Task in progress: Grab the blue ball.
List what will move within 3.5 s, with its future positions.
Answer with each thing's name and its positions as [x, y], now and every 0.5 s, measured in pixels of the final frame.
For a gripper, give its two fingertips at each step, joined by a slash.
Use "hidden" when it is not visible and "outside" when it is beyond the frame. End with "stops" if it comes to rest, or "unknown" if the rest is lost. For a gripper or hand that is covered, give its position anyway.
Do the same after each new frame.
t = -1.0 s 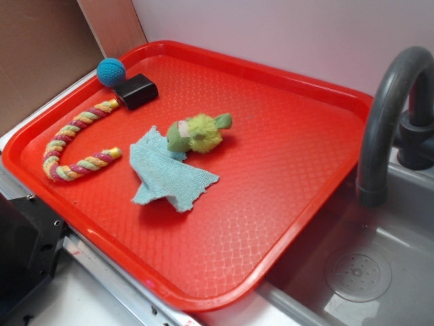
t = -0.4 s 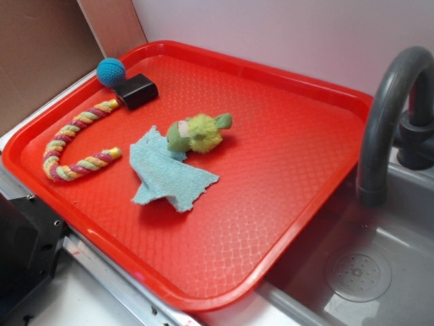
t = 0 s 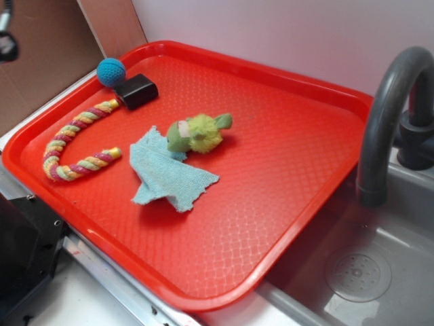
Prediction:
blue ball: [111, 73] [111, 73] [111, 73] [111, 73] [114, 73] [115, 69] [92, 52] [43, 20]
black robot gripper: [0, 91]/[0, 63] [16, 88]/[43, 62] [46, 82]/[79, 58] [81, 79]/[110, 56] [103, 85]/[130, 66] [107, 82]/[128, 70] [85, 65]/[106, 56] [33, 32]/[56, 22]

